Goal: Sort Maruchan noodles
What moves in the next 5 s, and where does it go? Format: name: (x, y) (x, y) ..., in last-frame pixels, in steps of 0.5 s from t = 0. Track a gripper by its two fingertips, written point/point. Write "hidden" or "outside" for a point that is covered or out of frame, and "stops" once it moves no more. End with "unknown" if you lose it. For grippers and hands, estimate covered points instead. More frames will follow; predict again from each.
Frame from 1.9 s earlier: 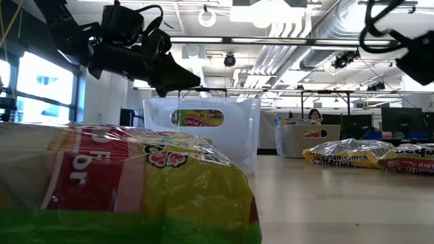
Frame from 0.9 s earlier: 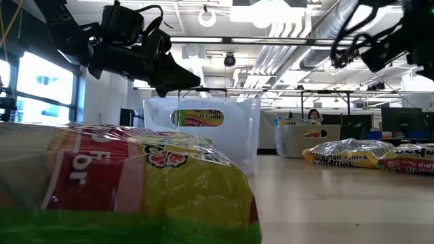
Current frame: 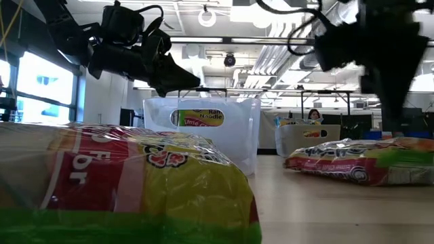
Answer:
lime chili shrimp noodle packet: (365, 161) (363, 161) (368, 145) (373, 129) (372, 157) (376, 162) (361, 158) (332, 144) (312, 129) (308, 121) (305, 119)
robot's left gripper: (200, 84)/(200, 82) (200, 84)/(200, 82) (200, 84)/(200, 82) (200, 84)/(200, 82) (200, 83)/(200, 81) (200, 83)/(200, 81) (200, 83)/(201, 81) (207, 69)/(207, 66) (237, 63)/(237, 53) (278, 82)/(281, 72) (282, 85)/(284, 75)
robot's right gripper: (393, 116)/(391, 121) (303, 120)/(299, 133) (321, 158)/(315, 173) (322, 158)/(322, 158) (316, 109)/(316, 111) (318, 150)/(314, 164) (320, 164)/(320, 164) (298, 113)/(298, 113) (294, 92)/(294, 92) (295, 82)/(295, 82) (293, 80)/(293, 80)

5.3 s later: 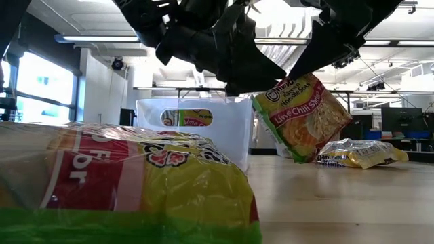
lime chili shrimp noodle packet: (302, 117) (300, 111) (294, 97) (281, 71) (272, 49) (265, 53) (233, 67) (223, 78) (216, 79) (208, 77) (205, 85)
robot's left gripper: (282, 86)/(284, 76) (282, 85)/(284, 78) (282, 73)/(282, 72) (279, 34)/(279, 34) (274, 27)/(274, 27) (247, 17)/(246, 13) (221, 59)/(218, 52) (215, 50)/(213, 39) (216, 61)/(214, 52) (214, 57)/(213, 56) (200, 71)/(200, 70)
robot's right gripper: (291, 78)/(291, 78) (284, 70)/(284, 70) (296, 39)/(297, 42) (313, 34)/(308, 55) (282, 37)/(279, 51) (277, 39)/(274, 46) (236, 62)/(235, 66) (231, 73)/(231, 74) (226, 65)/(226, 66) (226, 57)/(226, 61) (254, 41)/(254, 44)

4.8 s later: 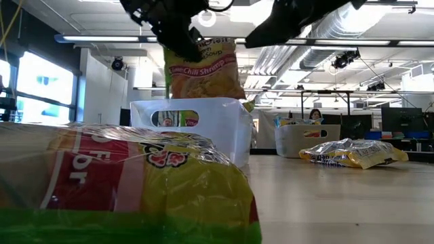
lime chili shrimp noodle packet: (203, 77) (206, 97) (209, 117) (210, 128) (209, 133) stops
translucent white plastic bin: (192, 134) (196, 135) (200, 136) stops
robot's left gripper: (200, 62)/(200, 62) (203, 82)/(203, 82) (209, 109)/(209, 108) (214, 111)/(210, 111) (224, 106)/(220, 106) (223, 101)/(220, 101) (196, 89)/(194, 88) (160, 118)/(160, 117) (169, 124)/(169, 124) (182, 106)/(182, 106) (137, 130)/(137, 130)
robot's right gripper: (245, 41)/(245, 46) (254, 41)/(254, 43) (253, 40)/(253, 42) (251, 43)/(251, 44) (249, 70)/(248, 71) (249, 74)/(248, 76) (271, 102)/(270, 102) (272, 124)/(272, 124) (270, 124)/(270, 124) (269, 123)/(269, 123) (269, 133)/(269, 133)

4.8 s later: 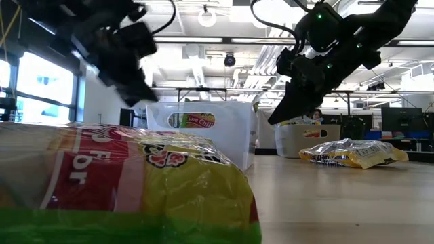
yellow chicken noodle packet: (354, 154) (354, 154) (354, 154) (354, 154) (354, 154) (345, 151) (330, 140) (303, 101) (277, 61) (265, 45) (250, 55)
robot's left gripper: (156, 102)/(156, 102) (147, 131)/(147, 131) (157, 127)/(157, 127) (152, 75)/(152, 75) (163, 69)/(163, 69) (167, 67)/(167, 67) (185, 60)/(185, 58) (216, 58)/(213, 52) (248, 46)/(244, 40) (251, 41)/(247, 37) (240, 52)/(240, 52)
robot's right gripper: (268, 123)/(268, 123) (258, 136)/(258, 136) (251, 129)/(251, 129) (280, 114)/(279, 115) (372, 144)/(353, 133) (354, 169)/(341, 157) (322, 130)/(321, 130) (294, 59)/(294, 59) (273, 20)/(273, 20) (257, 6)/(257, 6) (256, 19)/(254, 25)

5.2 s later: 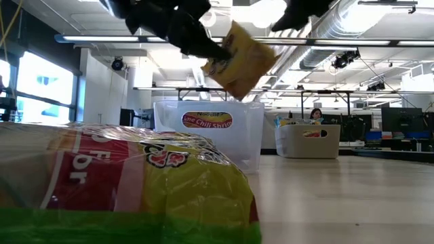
yellow chicken noodle packet: (240, 62) (220, 90) (214, 107) hidden hidden hidden hidden hidden hidden hidden hidden
robot's left gripper: (228, 58)/(228, 58) (210, 83)/(210, 83) (212, 112)/(212, 112) (216, 118)/(216, 118) (218, 119)/(218, 120) (228, 112)/(228, 112) (234, 98)/(234, 98) (222, 74)/(222, 74) (183, 68)/(183, 68) (128, 106)/(129, 105) (88, 139)/(91, 138)
robot's right gripper: (275, 27)/(272, 31) (289, 72)/(289, 72) (277, 92)/(277, 92) (267, 103)/(267, 103) (265, 102)/(265, 102) (240, 81)/(240, 81) (201, 88)/(201, 88) (196, 81)/(196, 81) (231, 80)/(231, 80) (271, 57)/(271, 57) (275, 69)/(275, 69)

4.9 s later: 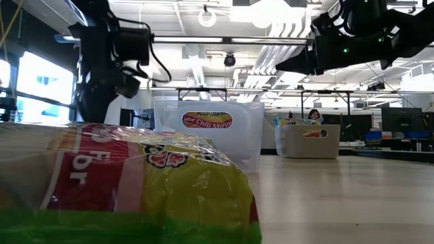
orange and red noodle packet: hidden hidden hidden hidden hidden (129, 125) (155, 111) (174, 94) (172, 92) (171, 90) (169, 84)
robot's left gripper: (93, 134)/(97, 132) (92, 136)/(92, 132) (113, 136)/(116, 133) (105, 154)/(107, 150) (113, 140)/(113, 140) (137, 105)/(137, 105) (155, 88)/(155, 88) (168, 70)/(168, 70) (170, 65)/(170, 65) (170, 63)/(170, 63) (167, 62)/(167, 59)
robot's right gripper: (275, 68)/(275, 68) (275, 69)/(275, 69) (275, 68)/(275, 68) (275, 68)/(275, 68) (276, 70)/(276, 70) (266, 68)/(266, 68) (208, 72)/(213, 82) (171, 72)/(180, 84) (165, 79)/(175, 90) (164, 80)/(170, 88) (167, 80)/(170, 83)

